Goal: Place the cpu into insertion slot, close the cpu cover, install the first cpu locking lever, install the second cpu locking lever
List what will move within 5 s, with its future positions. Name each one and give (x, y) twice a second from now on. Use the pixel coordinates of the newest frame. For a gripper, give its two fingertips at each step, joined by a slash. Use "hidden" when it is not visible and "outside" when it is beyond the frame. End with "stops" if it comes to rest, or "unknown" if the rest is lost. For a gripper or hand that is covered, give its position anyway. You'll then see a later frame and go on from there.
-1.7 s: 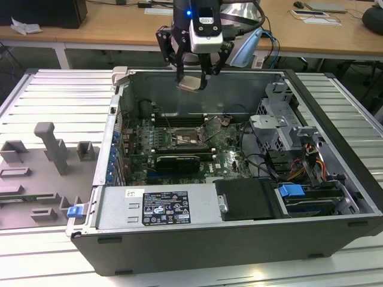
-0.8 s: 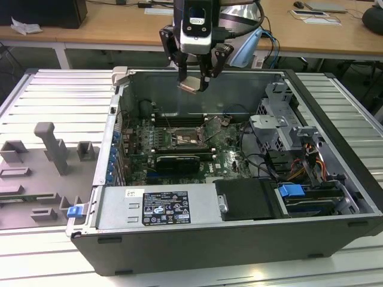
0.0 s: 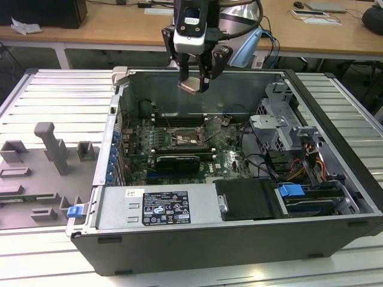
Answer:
silver cpu chip: (191, 85) (192, 86) (192, 88) (192, 89) (192, 91) (192, 93) (192, 95) (192, 96) (192, 99) (192, 101) (191, 103)
gripper: (202, 92)/(185, 83) (202, 93)/(186, 83) (202, 93)/(187, 84) (202, 95)/(186, 86) (201, 98)/(186, 88) (200, 101)/(187, 90) (200, 103)/(187, 92) (199, 105)/(188, 93) (199, 107)/(188, 95) (198, 109)/(188, 97) (198, 110)/(188, 99)

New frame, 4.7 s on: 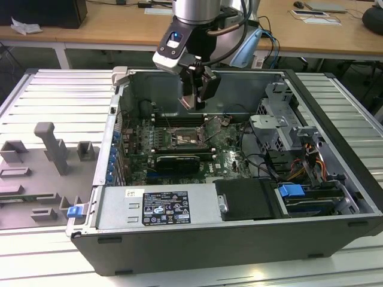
silver cpu chip: (192, 102) (192, 103) (192, 104) (192, 106) (192, 107) (191, 109) (191, 111) (191, 113) (190, 113) (190, 117) (190, 120)
gripper: (198, 110)/(188, 98) (198, 111)/(188, 99) (197, 112)/(189, 100) (197, 115)/(190, 102) (196, 115)/(190, 103) (195, 117)/(189, 104) (194, 120)/(190, 107) (194, 122)/(190, 109) (194, 123)/(190, 109) (193, 126)/(190, 112) (192, 129)/(190, 116)

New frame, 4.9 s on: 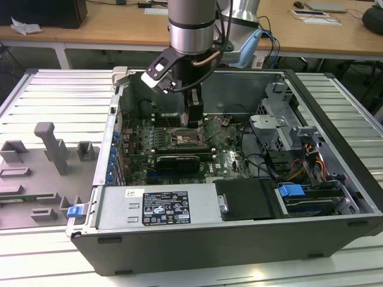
silver cpu chip: (190, 120) (189, 122) (189, 124) (188, 126) (188, 127) (187, 129) (187, 131) (187, 132) stops
gripper: (192, 128)/(190, 115) (192, 132)/(189, 119) (191, 135)/(189, 122) (191, 135)/(189, 122) (191, 135)/(188, 123) (190, 138)/(188, 125) (189, 139)/(187, 127) (189, 140)/(187, 128) stops

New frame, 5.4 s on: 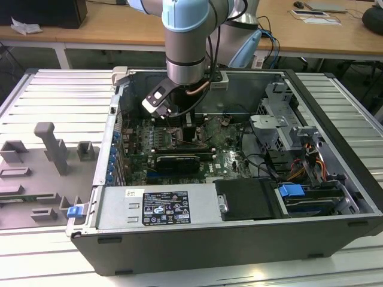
gripper: (188, 143)/(186, 131) (187, 144)/(186, 132) (187, 144)/(186, 132) (187, 144)/(186, 132) (187, 145)/(186, 132) (187, 144)/(185, 130) (187, 144)/(185, 130) (187, 145)/(185, 130) (187, 144)/(185, 130) (187, 141)/(186, 131) (187, 135)/(187, 135)

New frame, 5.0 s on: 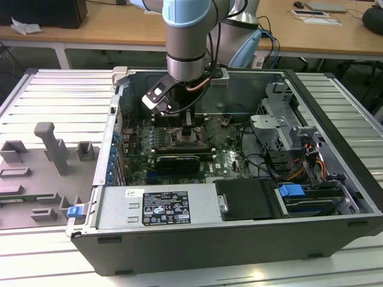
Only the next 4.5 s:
gripper: (187, 135)/(187, 135) (187, 135)/(187, 135) (187, 135)/(187, 134) (187, 131)/(187, 131) (187, 129)/(187, 128) (193, 126)/(193, 126) (200, 122)/(200, 122) (206, 122)/(206, 121) (210, 121)/(210, 121) (216, 121)/(216, 120)

